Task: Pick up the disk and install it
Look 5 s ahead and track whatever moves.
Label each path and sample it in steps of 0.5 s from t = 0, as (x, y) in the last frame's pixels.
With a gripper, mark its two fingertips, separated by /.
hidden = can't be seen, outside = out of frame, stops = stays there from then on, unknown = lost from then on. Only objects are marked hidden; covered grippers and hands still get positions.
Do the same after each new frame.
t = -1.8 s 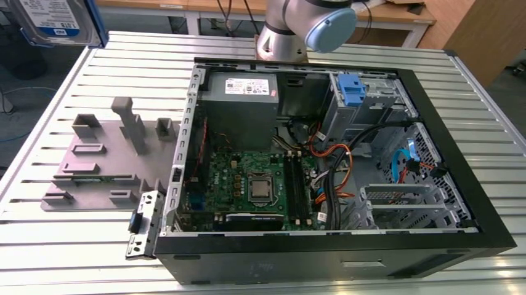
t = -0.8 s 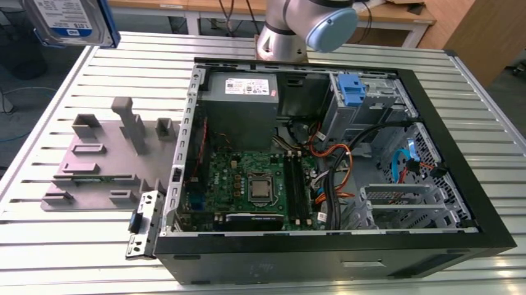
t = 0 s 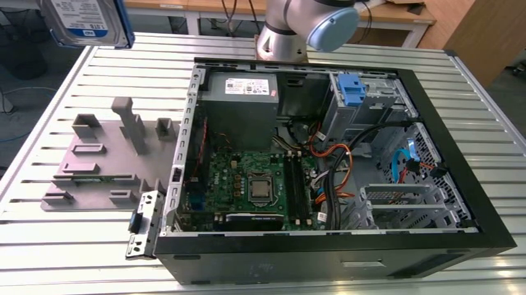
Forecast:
hard disk in blue caddy: (83, 4) (94, 4) (103, 4) (113, 5) (125, 5) (137, 5) (150, 5) (160, 6) (170, 6) (180, 6) (190, 6)

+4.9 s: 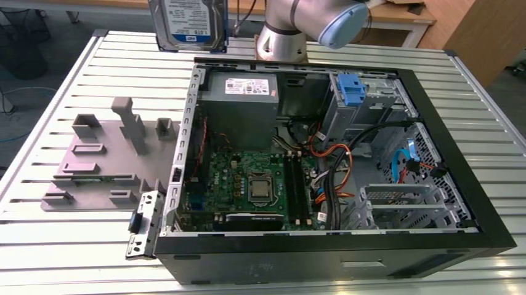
hard disk in blue caddy: (188, 6) (200, 6) (212, 7) (226, 7) (242, 7) (257, 7) (273, 8) (284, 8) (298, 9) (301, 9) (304, 10)

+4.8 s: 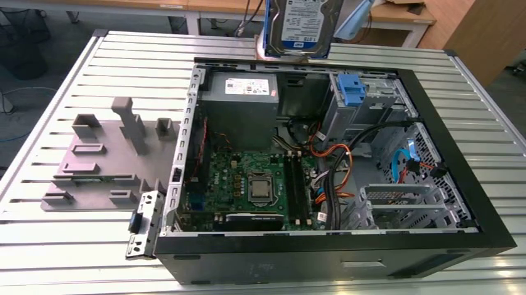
hard disk in blue caddy: (303, 9) (304, 11) (305, 14) (306, 16) (307, 19) (308, 24) (310, 29) (312, 34) (314, 39) (317, 46) (320, 54)
black robot gripper: outside outside outside outside outside outside outside outside (322, 13)/(321, 5) (325, 22)/(324, 13) (328, 30)/(327, 21)

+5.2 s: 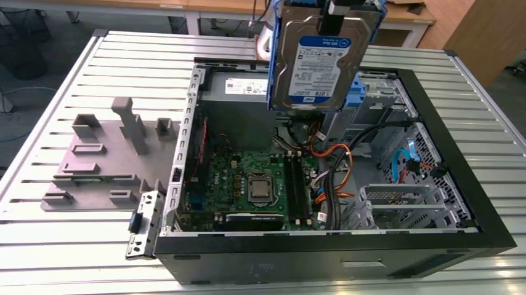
hard disk in blue caddy: (321, 57) (324, 66) (327, 74) (329, 82) (332, 90) (334, 98) (335, 103) (336, 108) (338, 114) (339, 120) (340, 125)
black robot gripper: (330, 34)/(328, 24) (333, 44)/(330, 34) (335, 54)/(333, 44) (338, 64)/(335, 52) (340, 73)/(337, 61) (342, 82)/(339, 70) (343, 88)/(340, 76) (344, 95)/(341, 82) (345, 101)/(342, 88) (346, 108)/(343, 94) (347, 114)/(344, 100)

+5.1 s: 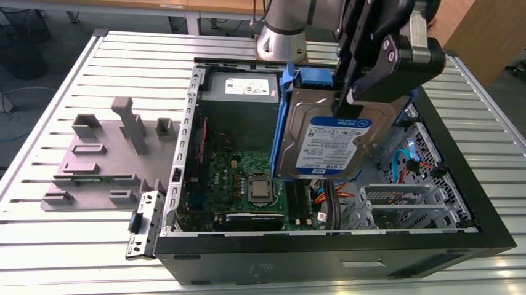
hard disk in blue caddy: (340, 126) (342, 132) (349, 134) (359, 134) (370, 135) (381, 136) (392, 137) (405, 138) (418, 139) (430, 139) (442, 140)
black robot gripper: (347, 116)/(344, 102) (348, 123)/(345, 109) (355, 125)/(352, 111) (365, 126)/(362, 112) (379, 127)/(375, 114) (392, 129)/(388, 115) (406, 130)/(401, 116) (422, 131)/(416, 117) (438, 133)/(432, 119) (454, 134)/(446, 120) (467, 135)/(459, 121)

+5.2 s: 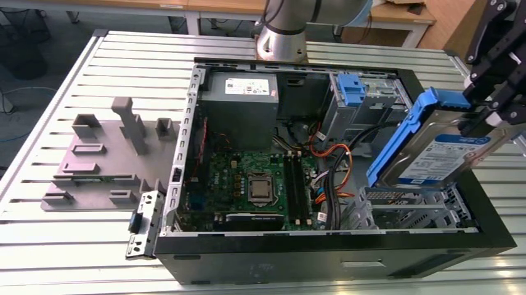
hard disk in blue caddy: (446, 140) (446, 142) (446, 144) (446, 146) (445, 147) (443, 149) (442, 150) (442, 150) (441, 152) stops
black robot gripper: (473, 135)/(464, 121) (473, 137)/(465, 123) (474, 139)/(466, 125) (475, 141)/(467, 127) (474, 143)/(466, 129) (471, 145)/(463, 131) (470, 146)/(462, 132) (470, 146)/(462, 132) (469, 148)/(461, 134) stops

